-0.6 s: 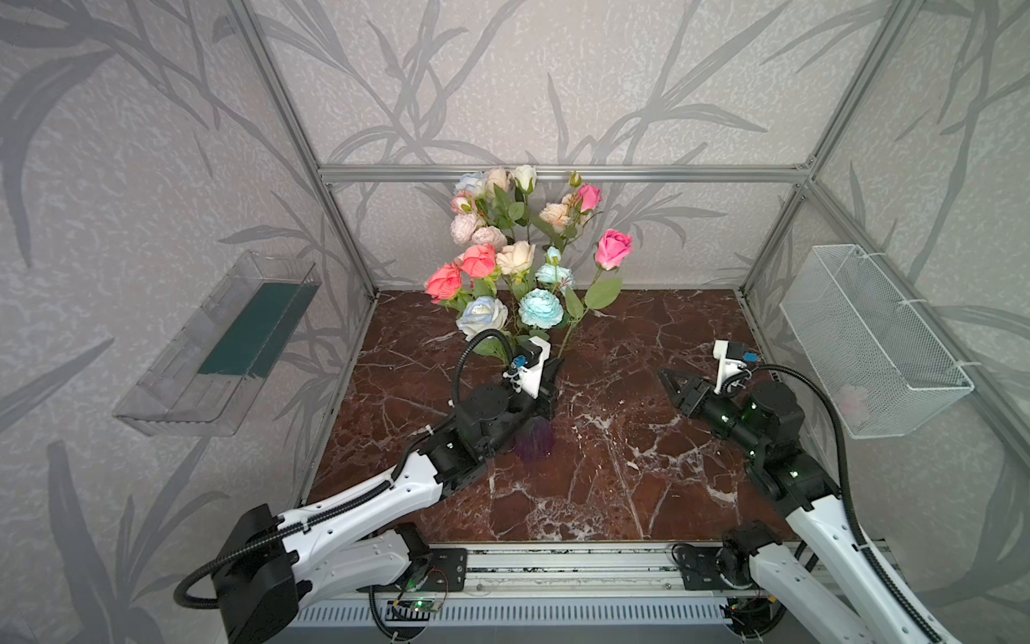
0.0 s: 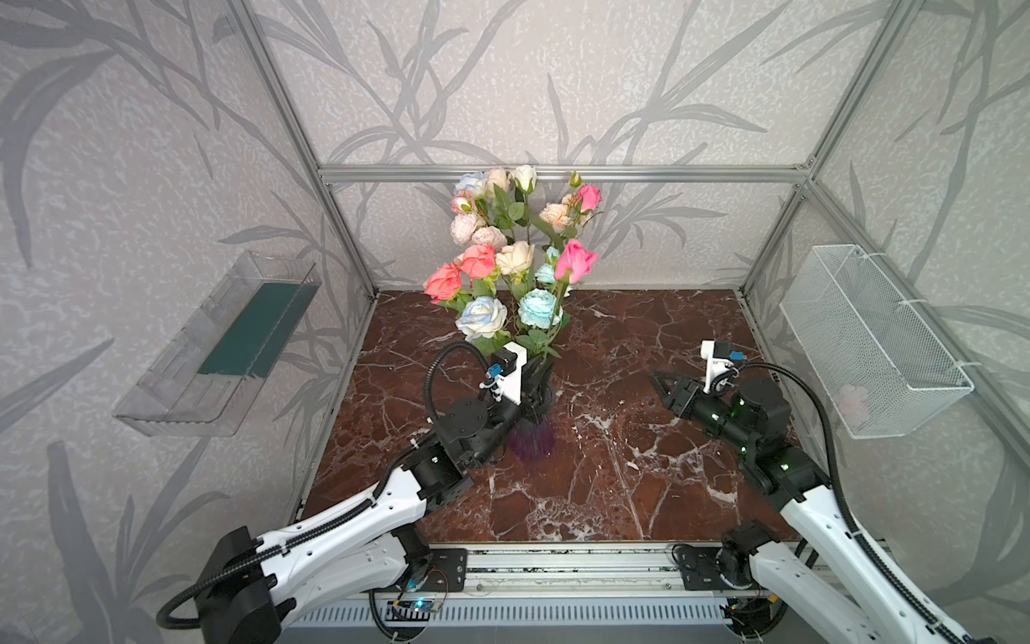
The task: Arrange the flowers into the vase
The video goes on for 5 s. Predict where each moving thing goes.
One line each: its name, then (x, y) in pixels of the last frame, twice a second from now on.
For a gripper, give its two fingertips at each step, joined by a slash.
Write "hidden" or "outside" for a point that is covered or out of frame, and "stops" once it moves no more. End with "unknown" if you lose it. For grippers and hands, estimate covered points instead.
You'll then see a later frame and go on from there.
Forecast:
pink rose with long stem: (565, 290) (577, 308) (590, 326) (591, 327) (606, 327) (644, 328) stops
purple glass vase: (531, 417) (531, 417) (531, 417) (531, 417) (543, 416) (571, 414) stops
robot's left gripper: (541, 355)/(553, 362) (519, 363)/(542, 375) (475, 395)/(475, 395) (483, 428)/(483, 428) (524, 431)/(525, 431) (550, 406)/(550, 406) (452, 375)/(492, 364) (417, 382)/(458, 379) (399, 368)/(441, 362) (395, 377)/(433, 368) (397, 377)/(435, 368)
robot's right gripper: (649, 373)/(657, 376) (642, 374)/(651, 376) (642, 370)/(651, 373) (642, 372)/(651, 374) (645, 374)/(656, 376) (659, 374)/(671, 377) (679, 360)/(715, 372) (665, 369)/(707, 363) (659, 381)/(697, 373) (666, 369)/(704, 366) (662, 373)/(700, 369)

